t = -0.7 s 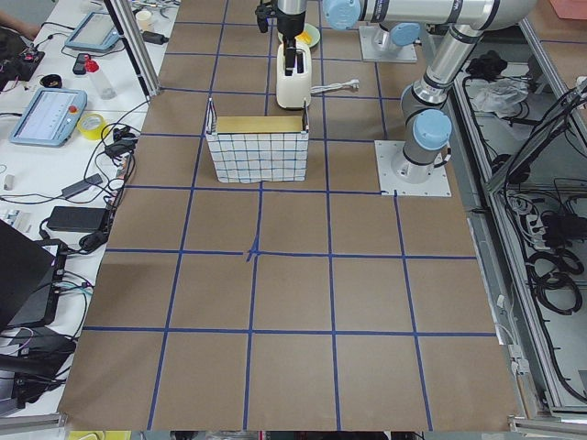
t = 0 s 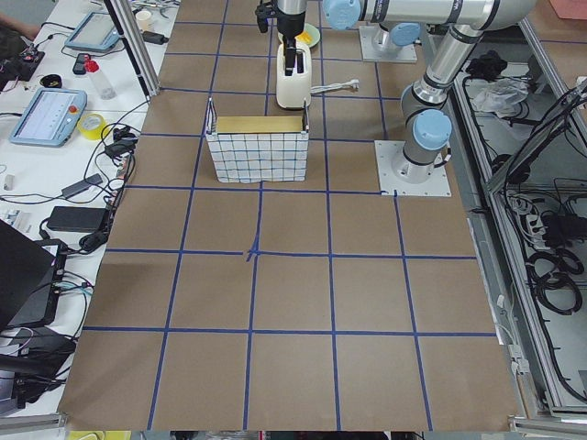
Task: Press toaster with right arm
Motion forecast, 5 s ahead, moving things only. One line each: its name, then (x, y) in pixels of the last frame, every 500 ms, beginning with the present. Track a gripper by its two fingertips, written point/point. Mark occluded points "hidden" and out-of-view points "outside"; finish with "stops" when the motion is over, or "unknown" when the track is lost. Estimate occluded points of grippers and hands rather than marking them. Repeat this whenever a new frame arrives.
right gripper: outside outside outside (293, 24)/(293, 22) (293, 27)/(293, 25) (293, 33)/(293, 31) (293, 40)/(293, 39) (293, 47)/(293, 45) (293, 54)/(293, 52) (293, 59)/(293, 57) (293, 45)/(293, 43)

